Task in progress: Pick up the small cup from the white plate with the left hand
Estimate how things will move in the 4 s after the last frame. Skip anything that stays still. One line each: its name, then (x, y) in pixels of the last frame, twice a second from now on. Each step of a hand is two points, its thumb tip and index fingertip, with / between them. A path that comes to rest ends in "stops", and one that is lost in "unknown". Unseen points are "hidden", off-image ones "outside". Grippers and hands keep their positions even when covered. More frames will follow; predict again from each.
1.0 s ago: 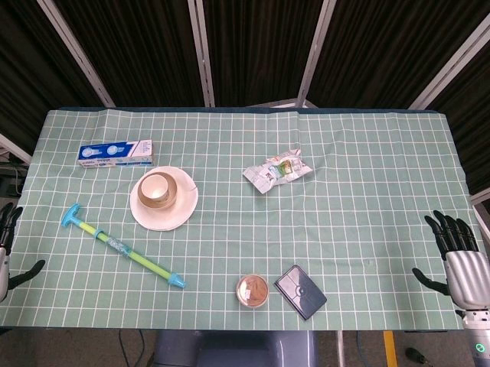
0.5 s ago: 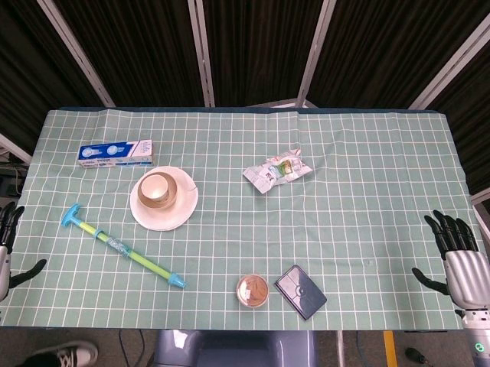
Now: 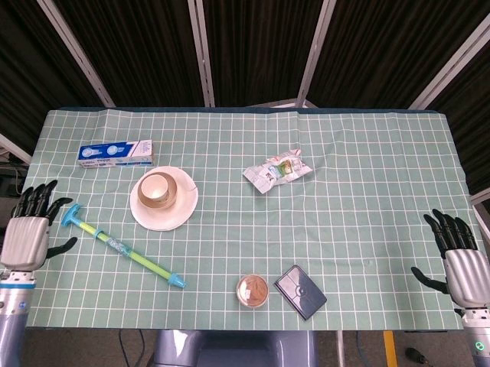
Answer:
small white cup: (155, 188) (155, 188) (155, 188) (152, 188) (142, 189) (144, 209) (173, 230) (188, 234) (189, 235)
left robot hand: (76, 239)/(72, 200) (116, 212)/(117, 191) (139, 204)/(142, 188) (144, 202)/(146, 190) (135, 202)/(137, 196) (134, 222)/(136, 217) (162, 242)/(164, 238) (180, 246)/(186, 235) (158, 245)/(166, 208)
right robot hand: (413, 268)/(425, 215) (417, 267)/(431, 213) (421, 265)/(438, 211) stops

